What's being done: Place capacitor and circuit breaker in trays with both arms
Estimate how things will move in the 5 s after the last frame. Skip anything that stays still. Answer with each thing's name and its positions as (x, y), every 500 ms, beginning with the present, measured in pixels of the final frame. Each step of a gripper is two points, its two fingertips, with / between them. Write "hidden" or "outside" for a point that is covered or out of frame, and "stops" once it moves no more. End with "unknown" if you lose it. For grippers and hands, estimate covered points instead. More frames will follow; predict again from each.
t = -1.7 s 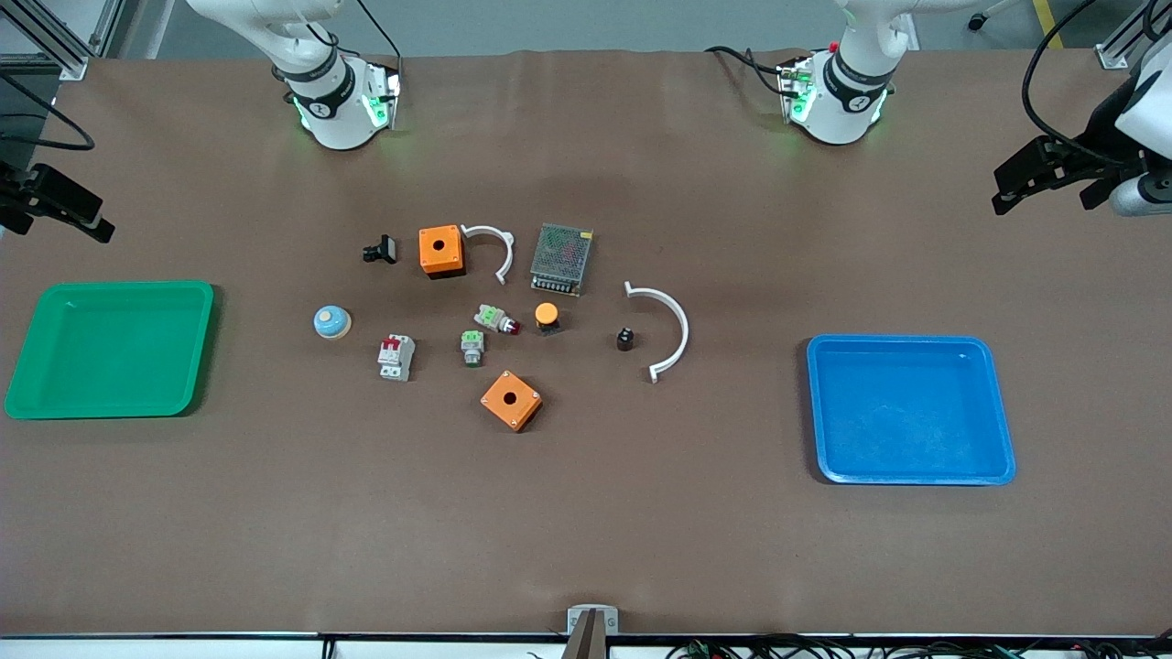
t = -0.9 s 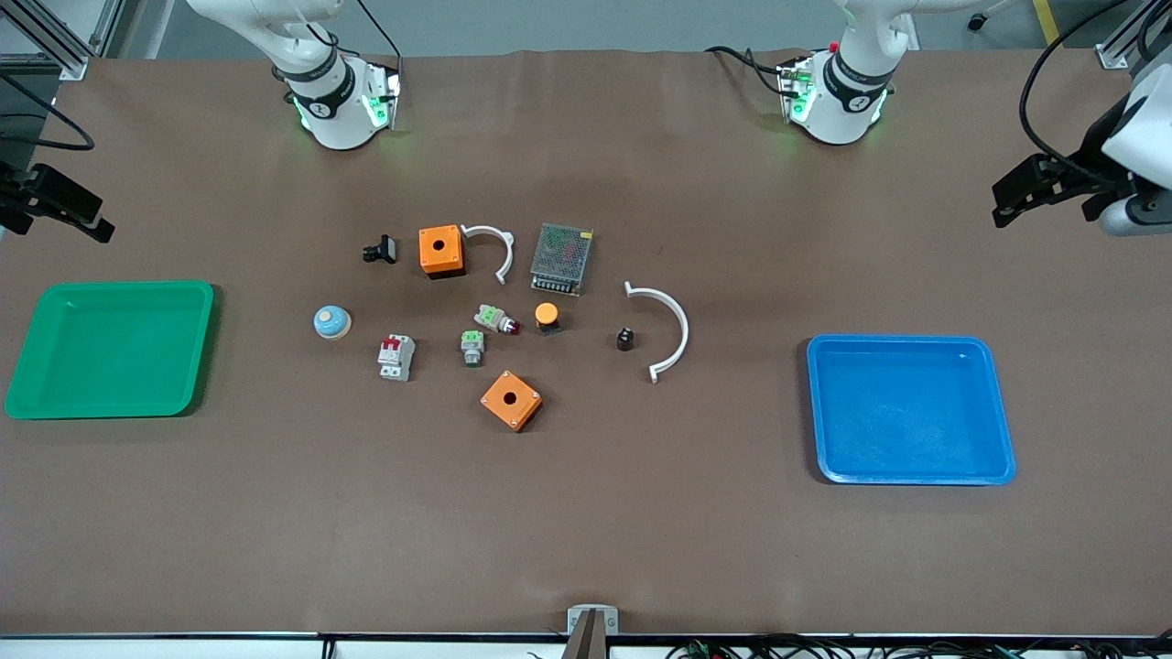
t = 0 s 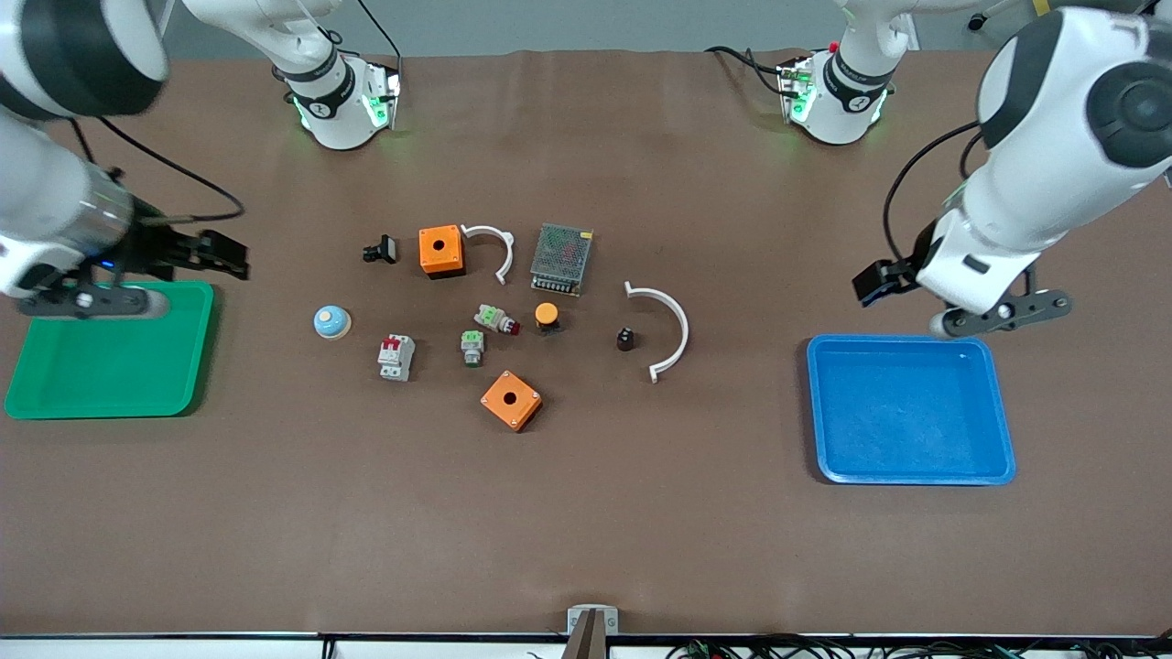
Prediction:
white circuit breaker with red switch: (396, 357) (396, 357) (396, 357) (396, 357) (396, 357) (396, 357) (395, 357) (385, 360) (312, 359) (161, 344) (77, 345)
small black capacitor: (624, 339) (624, 339) (624, 339) (624, 339) (624, 339) hidden hidden (611, 349) (652, 373) (753, 396) (845, 410)
robot's left gripper: (864, 302)/(930, 288) (774, 346)/(829, 327) (687, 367)/(734, 344) (640, 366)/(681, 342) (622, 355)/(660, 333) (614, 353)/(645, 335) (611, 347)/(636, 332) (616, 348)/(630, 340) (654, 377)/(669, 367) (759, 402)/(775, 392) (850, 411)/(868, 405)
robot's right gripper: (181, 277)/(249, 275) (299, 342)/(355, 341) (345, 370)/(396, 368) (362, 357)/(411, 356) (360, 352)/(409, 352) (364, 351)/(409, 351) (377, 352)/(401, 352) (378, 353)/(399, 353) (302, 353)/(324, 355) (122, 337)/(146, 339) (43, 339)/(67, 340)

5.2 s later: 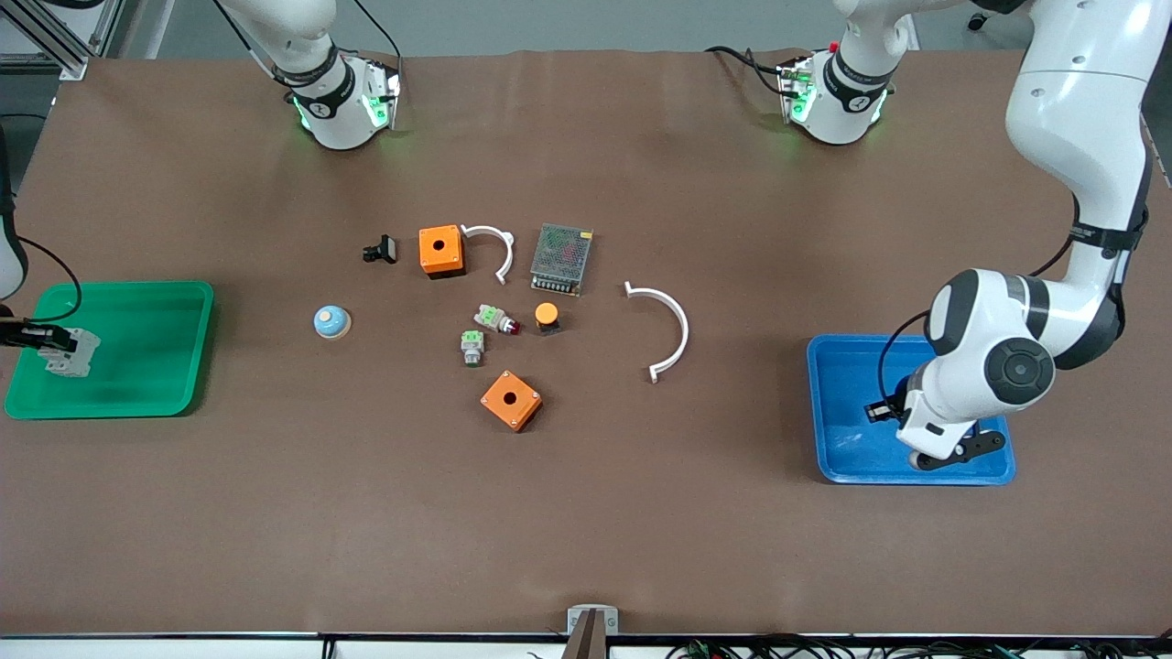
white circuit breaker with red switch: (70, 351) (79, 353) (88, 354) stops
small black capacitor: (875, 412) (881, 413) (886, 415) (892, 414) (901, 406) stops
robot's left gripper: (877, 412)/(895, 406) (895, 408)/(913, 403) (896, 407)/(915, 401) (890, 421)/(934, 407) (932, 403)/(992, 386) (962, 318)/(1037, 302) (982, 273)/(1059, 259) (988, 230)/(1069, 221) (976, 223)/(1055, 215) (969, 213)/(1046, 206) (970, 208)/(1049, 209)
robot's right gripper: (49, 345)/(71, 346) (74, 351)/(95, 352) (73, 352)/(96, 352) (23, 358)/(77, 357) outside/(58, 294) (91, 276)/(155, 279) (124, 271)/(189, 274) (110, 271)/(178, 273) (73, 271)/(144, 273) (53, 270)/(126, 273) (46, 270)/(121, 273)

